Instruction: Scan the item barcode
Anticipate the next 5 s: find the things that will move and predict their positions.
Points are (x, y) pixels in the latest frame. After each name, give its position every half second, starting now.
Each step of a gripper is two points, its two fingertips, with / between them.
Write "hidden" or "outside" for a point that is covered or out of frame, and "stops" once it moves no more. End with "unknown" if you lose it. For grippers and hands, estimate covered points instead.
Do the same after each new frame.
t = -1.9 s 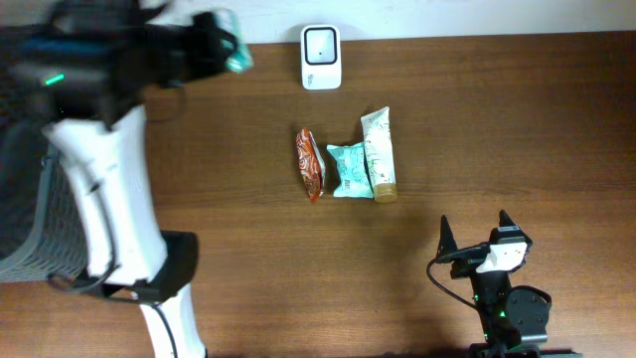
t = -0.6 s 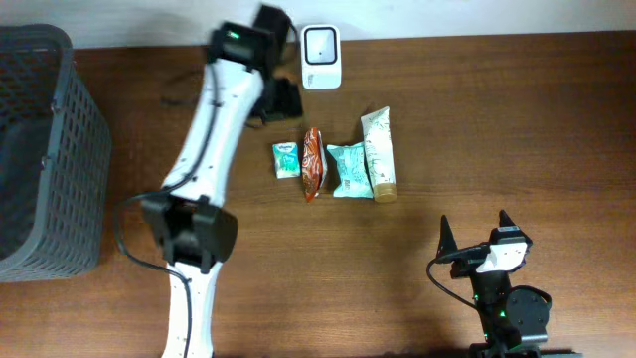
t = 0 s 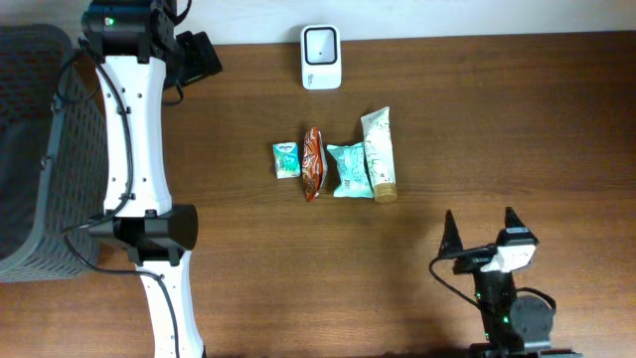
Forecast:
white tube with gold cap: (379, 155) (379, 155) (379, 155) (379, 155) (379, 155) (379, 155) (379, 155) (384, 153) (390, 152) (408, 160) (408, 160)
right gripper: (449, 210)/(509, 207) (447, 266)/(511, 219) (426, 135)/(489, 98) (393, 148)/(441, 125) (360, 161)/(394, 151) (362, 167)/(394, 157) (362, 169)/(394, 159) (370, 167)/(398, 157) (377, 162)/(403, 157) (402, 165)/(416, 152) (399, 167)/(415, 154)

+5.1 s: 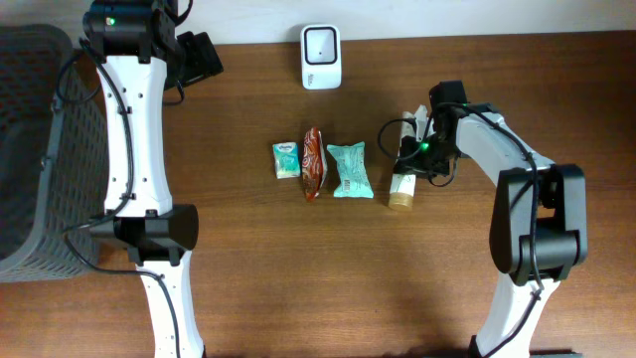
white tube with gold cap: (406, 160) (372, 83) (330, 41) (335, 35) (326, 55) (321, 59) (327, 47) (376, 58) (570, 106) (596, 136) (601, 141)
right gripper: (396, 167)/(413, 155) (363, 96)/(379, 86) (320, 60)/(337, 50) (324, 53)/(333, 34) (316, 70)/(328, 54) (312, 73)/(329, 63) (317, 62)/(337, 58) (363, 68)/(385, 66) (558, 97)/(576, 113) (590, 126)/(605, 145) (542, 104)/(563, 128)

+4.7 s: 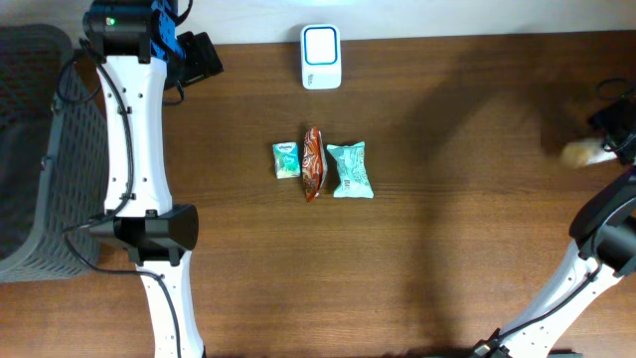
teal wipes pouch: (351, 170) (351, 170) (351, 170) (351, 170) (340, 175) (373, 159) (404, 153) (395, 169) (392, 175) stops
white tube with gold cap: (606, 148) (597, 136) stops
right gripper: (602, 137)/(616, 157) (502, 82)/(528, 108) (389, 117)/(416, 127) (361, 152)/(376, 148) (343, 166)/(355, 158) (378, 150)/(387, 142) (394, 148)/(409, 142) (374, 176)/(391, 160) (376, 175)/(392, 156) (393, 155)/(405, 137) (377, 168)/(388, 155)

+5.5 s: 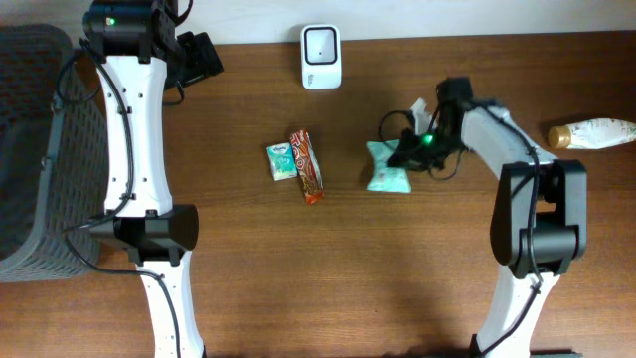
teal wipes pouch: (389, 166) (421, 157) (392, 165) (389, 155) (414, 148) (425, 158) (411, 169) (411, 172) (411, 173) (390, 161) (358, 49)
right gripper: (388, 163)/(397, 153) (407, 158)/(424, 152) (377, 181)/(394, 159) (369, 185)/(389, 151) (386, 183)/(410, 142) (391, 190)/(411, 146) (361, 174)/(386, 149) (357, 147)/(391, 146) (391, 164)/(420, 162) (382, 155)/(400, 154) (359, 53)/(368, 43)

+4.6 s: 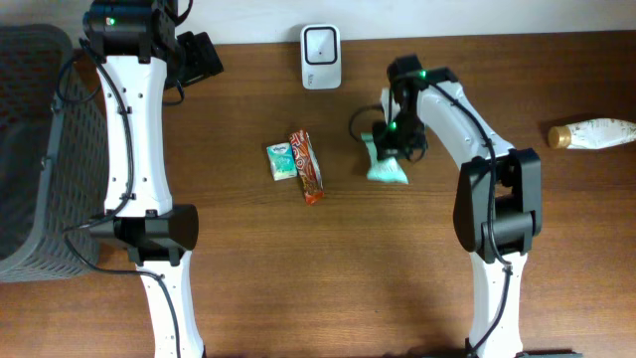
teal wipes pouch: (385, 158) (352, 22) (334, 30) (352, 50) (526, 107) (604, 163) hidden hidden (617, 180) stops
right gripper: (379, 152)/(394, 151) (354, 28)/(362, 16) (334, 37)/(341, 25) (350, 60)/(356, 46) (523, 102)/(534, 93) (614, 152)/(623, 142) (574, 134)/(593, 139) (501, 89)/(539, 119) (348, 118)/(379, 121) (299, 143)/(321, 141) (300, 152)/(319, 151)

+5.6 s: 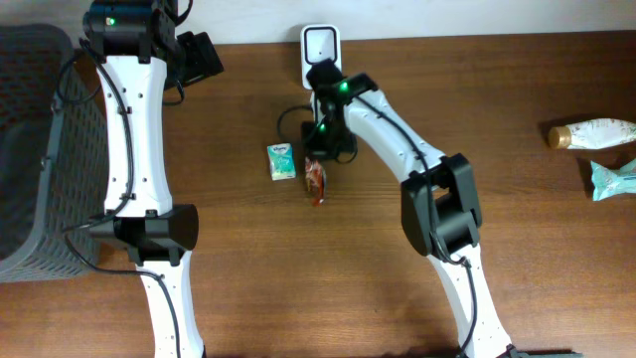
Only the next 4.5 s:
red-orange snack bar: (315, 171) (331, 161) (346, 171) (357, 174) (357, 174) (353, 143) (343, 95) (315, 28) (369, 57) (551, 119)
right gripper: (309, 155)/(320, 155) (326, 146)/(337, 144) (353, 156)/(369, 160) (361, 161)/(384, 166) (343, 164)/(372, 163) (340, 136)/(362, 134) (336, 91)/(348, 91) (310, 36)/(320, 34) (361, 54)/(373, 54) (548, 105)/(559, 107)

